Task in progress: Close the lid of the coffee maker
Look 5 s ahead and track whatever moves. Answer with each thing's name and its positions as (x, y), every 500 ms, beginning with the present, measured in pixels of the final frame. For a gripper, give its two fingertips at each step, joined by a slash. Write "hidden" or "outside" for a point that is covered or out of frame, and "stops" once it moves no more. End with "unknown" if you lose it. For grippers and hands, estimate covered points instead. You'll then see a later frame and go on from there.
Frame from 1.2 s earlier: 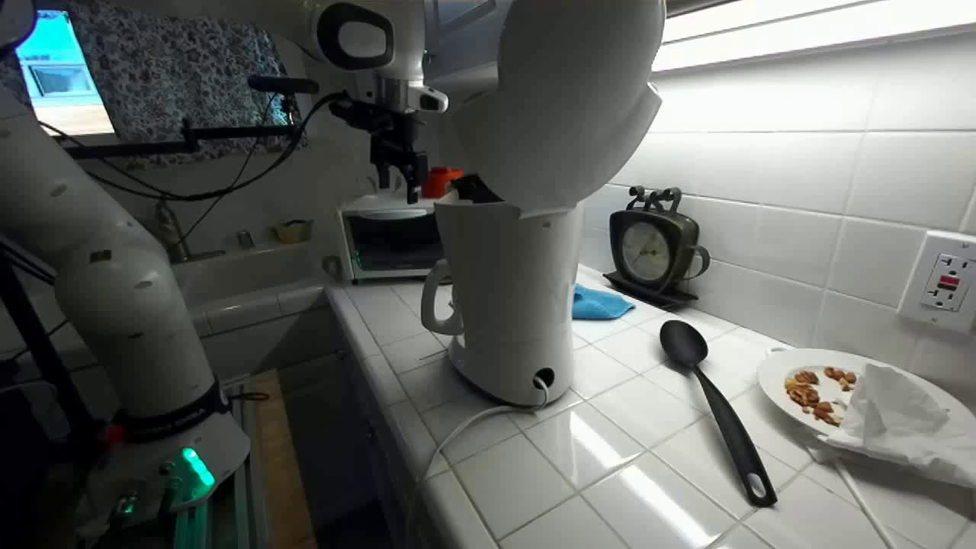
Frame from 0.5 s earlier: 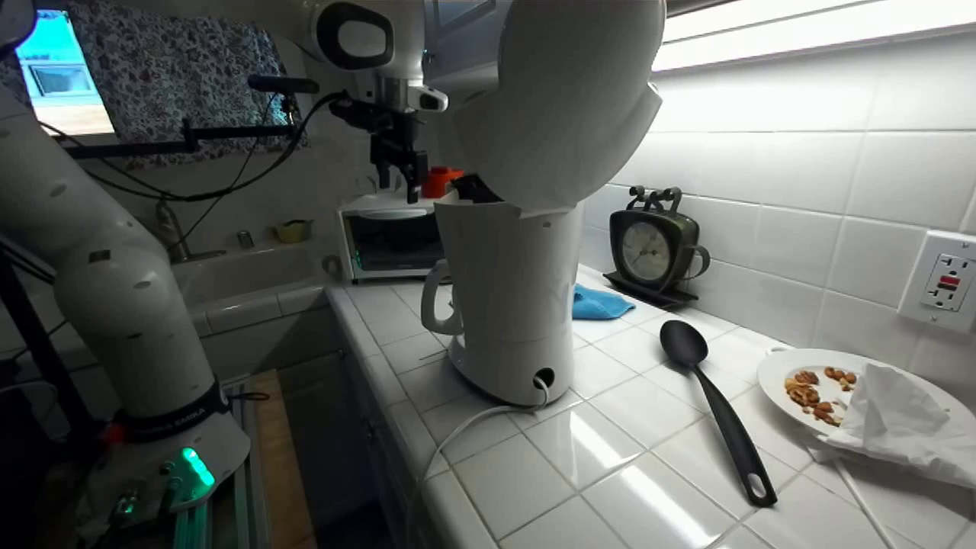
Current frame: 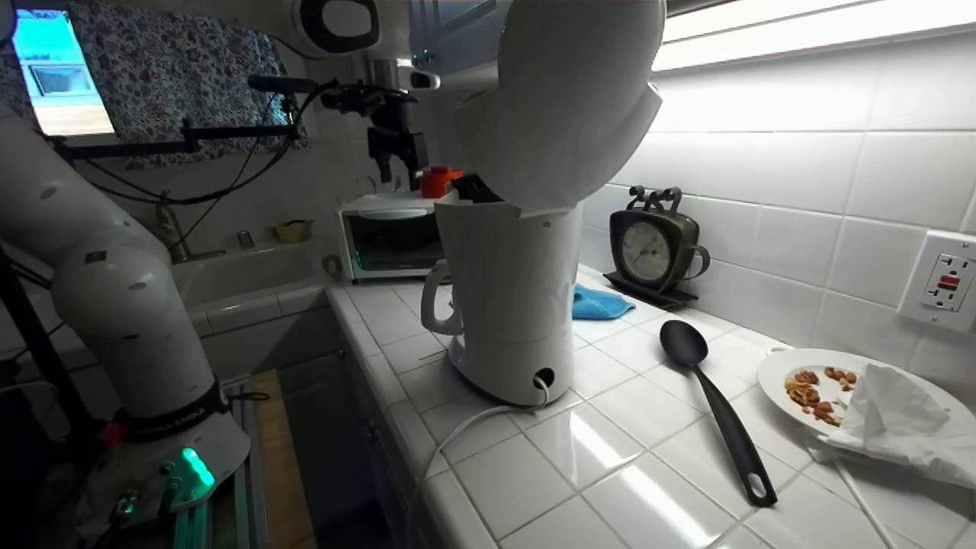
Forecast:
gripper: (415, 191)/(389, 183) (416, 171)/(390, 170) (419, 150)/(394, 155) (417, 137)/(393, 145) (406, 117)/(387, 131) (410, 105)/(392, 126) (409, 106)/(392, 127) (403, 87)/(395, 118) (395, 68)/(390, 105) (412, 46)/(401, 88) (421, 52)/(411, 89)

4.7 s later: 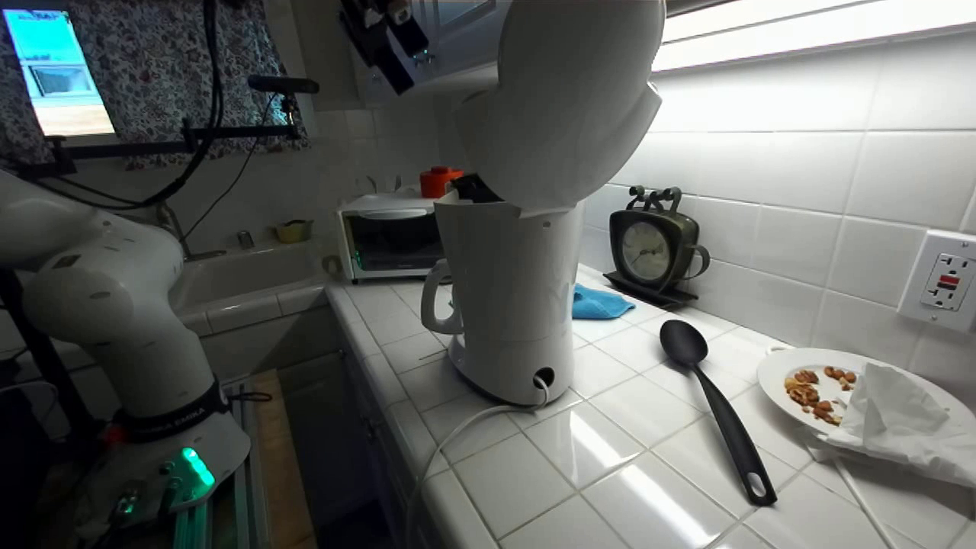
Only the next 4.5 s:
white coffee maker lid: (561, 101) (561, 101) (561, 101) (561, 101) (551, 107) (539, 115) (526, 122) (521, 138) (518, 154) (514, 169)
gripper: (419, 50)/(408, 88) (421, 50)/(411, 89) (442, 43)/(429, 87) (476, 24)/(455, 76) (539, 36)/(501, 73) (542, 53)/(499, 67) (523, 77)/(477, 78) (498, 93)/(450, 87) (477, 89)/(429, 83) (471, 79)/(435, 81)

